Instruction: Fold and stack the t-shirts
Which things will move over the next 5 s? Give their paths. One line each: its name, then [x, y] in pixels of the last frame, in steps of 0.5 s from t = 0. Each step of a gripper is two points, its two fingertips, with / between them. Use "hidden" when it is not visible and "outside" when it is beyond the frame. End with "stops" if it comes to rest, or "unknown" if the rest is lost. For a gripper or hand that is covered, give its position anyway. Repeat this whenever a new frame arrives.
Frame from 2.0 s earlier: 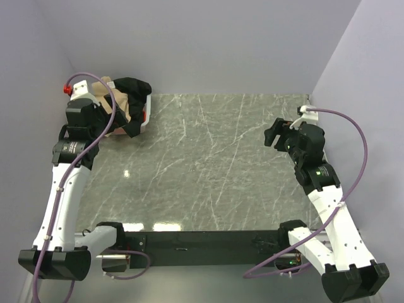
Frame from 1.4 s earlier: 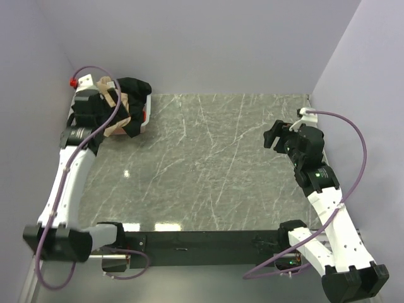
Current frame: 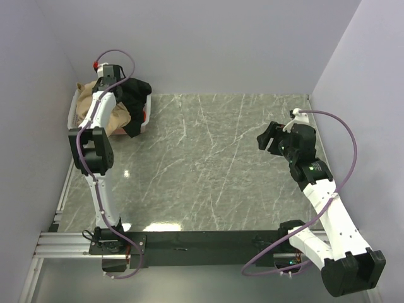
tan t-shirt: [102, 107] [114, 91] [170, 100] [202, 152] [207, 165] [207, 165] [207, 165] [206, 164] [203, 161] stops
robot's left gripper: [114, 101]/[114, 101] [100, 57]/[100, 57] [162, 51]/[162, 51] [167, 123]/[180, 119] [160, 153]/[177, 149] [193, 163]/[210, 166] [191, 161]/[200, 163] [194, 162]/[194, 162] [174, 135]/[174, 135] stops
robot's right gripper: [258, 137]/[273, 140] [257, 137]/[271, 140] [257, 136]/[271, 138] [256, 139]/[270, 141] [229, 165]/[241, 165] [228, 170]/[240, 173] [229, 171]/[240, 174] [211, 185]/[223, 184] [205, 178]/[217, 177] [212, 160]/[224, 161] [226, 157]/[226, 157]

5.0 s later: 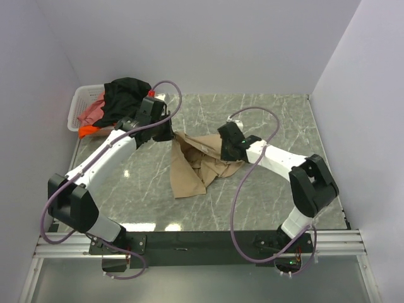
tan t-shirt: [203, 161] [214, 153] [225, 146] [222, 149] [222, 149] [222, 149] [220, 148] [214, 150] stops
robot's left gripper: [174, 136]/[174, 136] [192, 134]/[192, 134] [169, 130]/[184, 128] [174, 165]/[192, 162] [189, 179]/[204, 179] [198, 181]/[201, 181] [182, 164]/[182, 164] [151, 147]/[151, 147] [150, 148]/[150, 148] [150, 150]/[150, 150] [149, 152]/[149, 152]
robot's right gripper: [226, 157]/[226, 157] [252, 117]/[252, 117] [237, 87]/[237, 87] [230, 124]/[242, 124] [234, 150]/[245, 152] [236, 152]/[247, 154] [227, 154]/[237, 155] [195, 150]/[204, 148] [185, 148]/[195, 146] [187, 147]/[196, 144] [189, 148]/[196, 145]

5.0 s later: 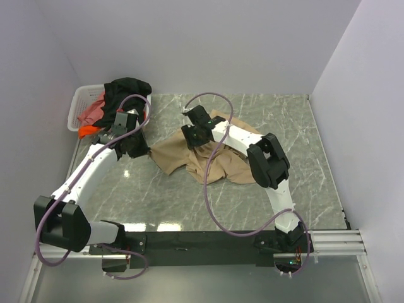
tan t-shirt: [213, 150] [212, 150] [205, 151] [206, 153] [206, 163] [206, 169] [206, 169] [206, 169] [206, 169] [204, 163] [199, 152]
robot's left gripper: [149, 152]/[149, 152] [148, 152]/[148, 152] [139, 150]/[139, 150] [126, 142]/[126, 142] [123, 153]/[123, 153] [125, 155]/[125, 155] [126, 158]/[126, 158] [125, 157]/[125, 157] [125, 157]/[125, 157] [120, 149]/[120, 149] [106, 132]/[106, 132]
robot's right gripper: [189, 148]/[197, 145] [191, 150]/[191, 150] [210, 130]/[210, 130] [254, 150]/[254, 150] [244, 206]/[254, 207] [235, 225]/[245, 224] [229, 232]/[241, 229] [229, 232]/[239, 228] [235, 229]/[236, 229] [234, 198]/[234, 198] [243, 140]/[243, 140]

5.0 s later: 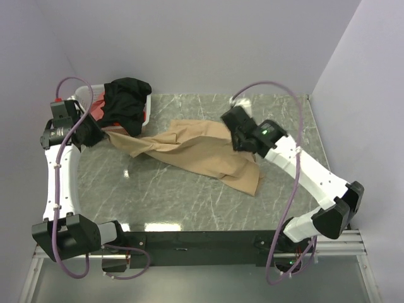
tan t-shirt: [199, 151] [194, 153] [193, 153] [193, 153] [193, 153] [193, 153] [208, 138] [193, 115] [212, 147] [219, 158] [212, 120]
robot's left gripper: [107, 135]/[107, 135] [107, 146]/[107, 146] [108, 149]/[108, 149] [108, 149]/[108, 149] [108, 149]/[108, 149] [109, 149]/[109, 149] [114, 112]/[114, 112] [116, 81]/[116, 81] [106, 89]/[106, 89] [131, 75]/[131, 75] [146, 41]/[146, 41]
robot's right gripper: [241, 143]/[241, 143] [229, 192]/[238, 189] [226, 201]/[235, 200] [225, 200]/[234, 201] [227, 200]/[235, 200] [235, 196]/[235, 196] [260, 101]/[260, 101] [271, 95]/[271, 95] [327, 121]/[327, 121] [306, 101]/[306, 101] [310, 68]/[310, 68]

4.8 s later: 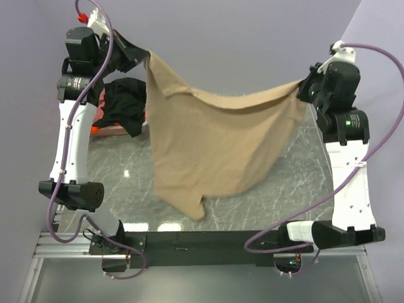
tan t-shirt: [210, 136] [216, 89] [217, 144] [219, 199] [225, 172] [225, 171] [225, 171] [225, 171] [221, 161] [223, 153] [223, 151]
robot's left gripper: [148, 52]/[148, 52] [144, 45]/[144, 45] [96, 84]/[96, 84] [149, 85]/[149, 85] [176, 99]/[191, 93] [169, 114]/[186, 107] [180, 144]/[196, 136] [182, 146]/[197, 137] [178, 135]/[191, 125] [179, 126]/[192, 117] [157, 124]/[175, 117]
robot's right gripper: [302, 82]/[302, 82] [318, 74]/[318, 74] outside [337, 120]/[337, 120] [286, 112]/[296, 115] [280, 113]/[298, 119] [263, 143]/[277, 149] [257, 146]/[271, 152] [256, 138]/[269, 143] [255, 125]/[267, 130] [259, 112]/[272, 118]

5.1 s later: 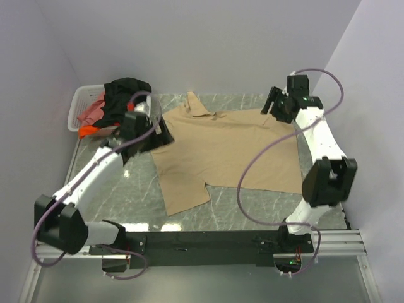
robot's left gripper: [154, 145]/[173, 139] [155, 199]/[175, 193] [160, 209]/[178, 205] [164, 209]/[177, 207] [173, 208]/[173, 208] [170, 208]/[170, 208] [170, 202]/[170, 202] stops
robot's right gripper: [262, 113]/[276, 119] [261, 156]/[276, 162] [261, 159]/[275, 166] [262, 162]/[276, 169] [269, 167]/[283, 177] [290, 174]/[303, 188] [303, 178]/[313, 195] [301, 185]/[308, 198] [302, 187]/[306, 196] [304, 187]/[306, 191] [300, 186]/[305, 192]

